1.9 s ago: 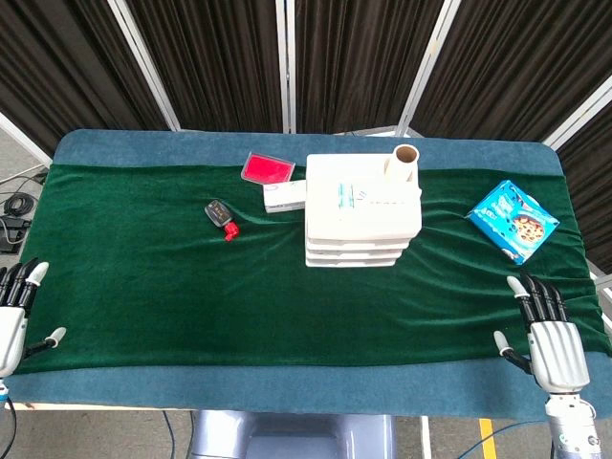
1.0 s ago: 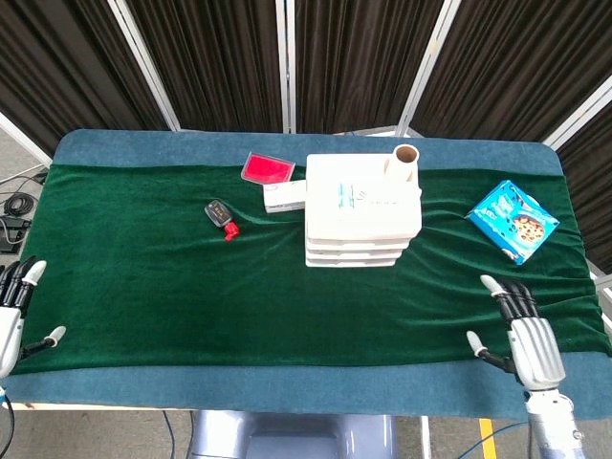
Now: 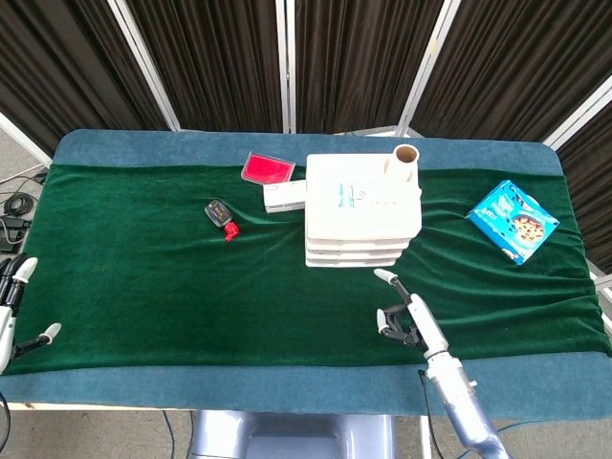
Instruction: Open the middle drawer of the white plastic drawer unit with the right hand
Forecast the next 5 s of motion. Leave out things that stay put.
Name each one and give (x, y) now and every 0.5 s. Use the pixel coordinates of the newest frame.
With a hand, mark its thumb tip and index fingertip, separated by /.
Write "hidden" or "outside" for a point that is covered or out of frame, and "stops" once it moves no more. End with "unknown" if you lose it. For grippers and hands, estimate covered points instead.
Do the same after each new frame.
right robot hand: (380, 311)/(376, 272) (361, 306)/(357, 269) (353, 290)/(354, 252) (352, 282)/(354, 246) (346, 280)/(343, 247) (347, 277)/(341, 247) (345, 277)/(339, 247) (348, 274)/(341, 246) (353, 272)/(347, 244) (351, 274)/(346, 244) (349, 275)/(343, 249)

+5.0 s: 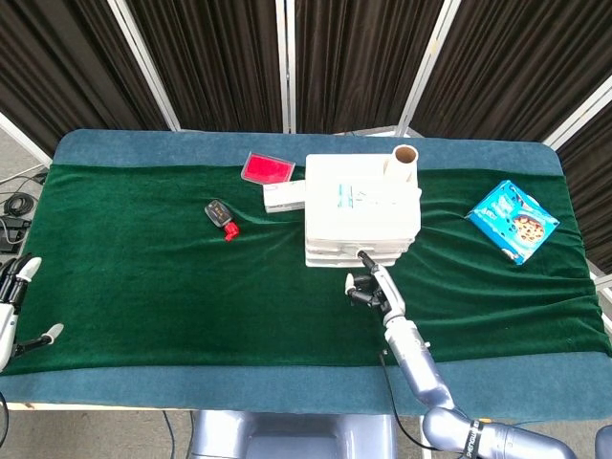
translucent plastic drawer: (358, 216) (359, 226) (360, 230) (361, 230) (361, 230) (361, 230) (361, 230) (361, 230) (361, 230) (361, 230) (363, 241)
right robot hand: (349, 275)/(343, 249) (351, 285)/(346, 260) (356, 292)/(346, 266) (367, 302)/(359, 269) (379, 314)/(369, 278) (398, 314)/(385, 278) (400, 312)/(386, 273) (392, 302)/(379, 263) (387, 288)/(374, 251) (380, 284)/(367, 251) (381, 288)/(372, 263)

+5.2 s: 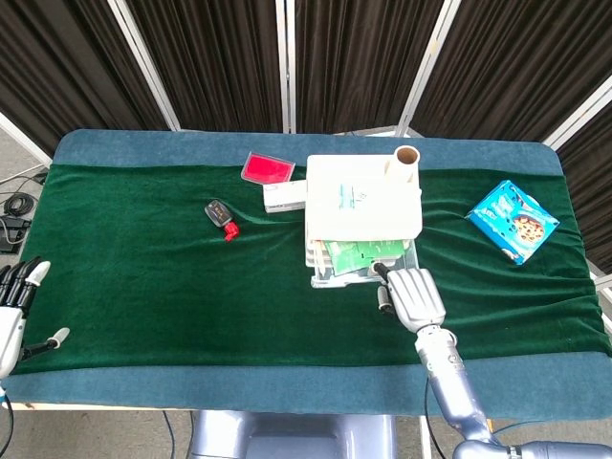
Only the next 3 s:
translucent plastic drawer: (363, 245) (366, 250) (367, 256) stops
right robot hand: (382, 289)/(374, 268) (388, 297)/(378, 279) (393, 298)/(383, 281) (395, 298)/(382, 278) (421, 299)/(410, 262) (479, 319)/(479, 272) (507, 338)/(520, 280)

